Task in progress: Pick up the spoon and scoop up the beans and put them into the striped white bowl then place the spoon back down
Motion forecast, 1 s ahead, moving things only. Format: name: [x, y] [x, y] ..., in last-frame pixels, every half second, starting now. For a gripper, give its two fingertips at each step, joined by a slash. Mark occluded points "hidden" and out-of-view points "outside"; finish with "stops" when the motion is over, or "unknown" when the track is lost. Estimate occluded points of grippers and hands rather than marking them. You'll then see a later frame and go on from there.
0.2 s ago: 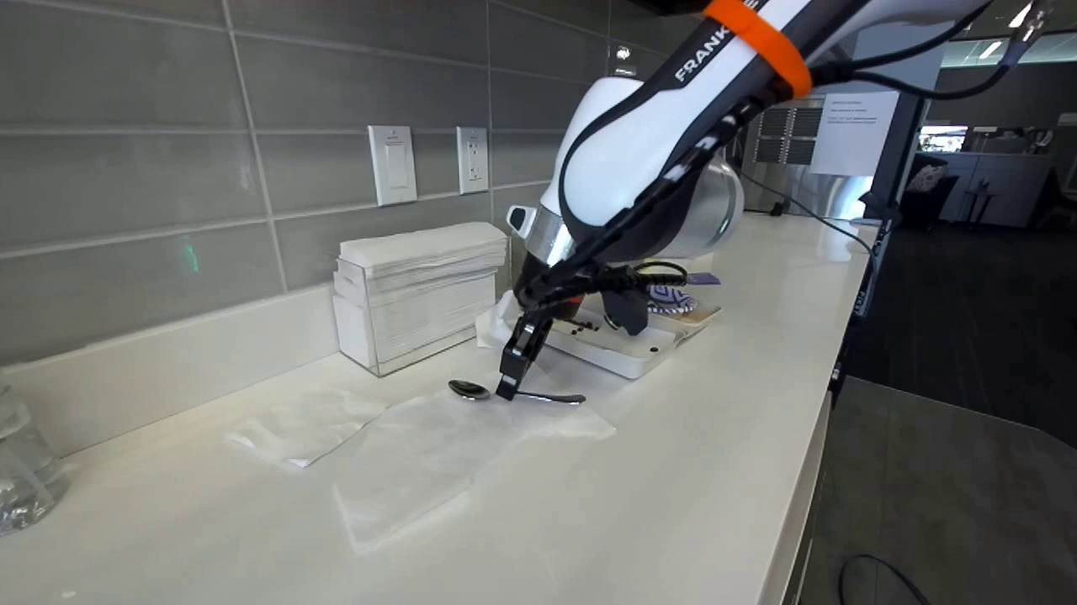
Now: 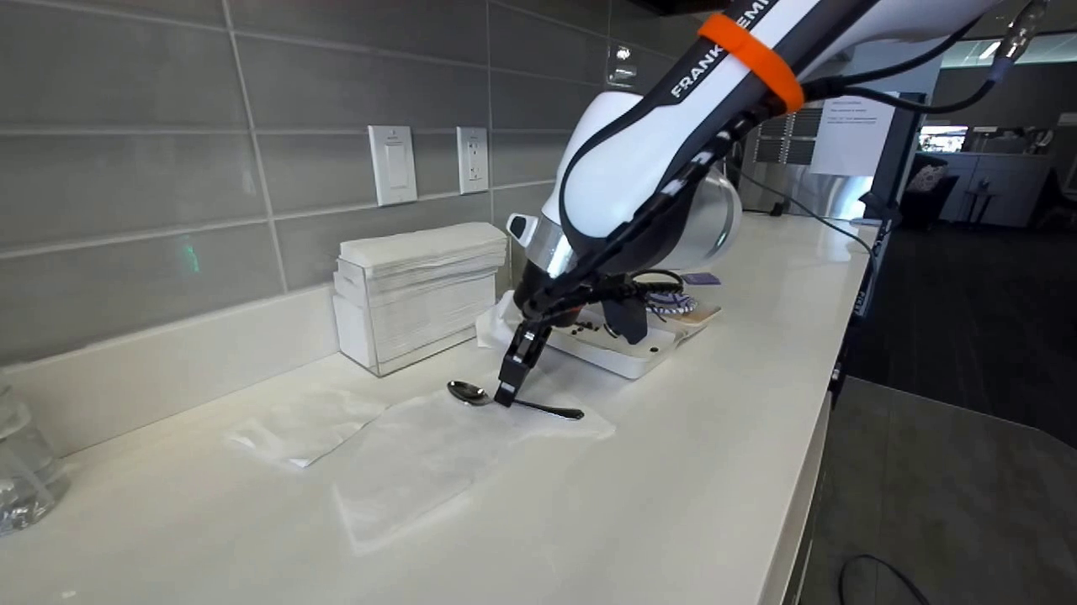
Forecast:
gripper: [505, 396]/[502, 401] [525, 340]/[509, 361] [614, 280]/[586, 304]

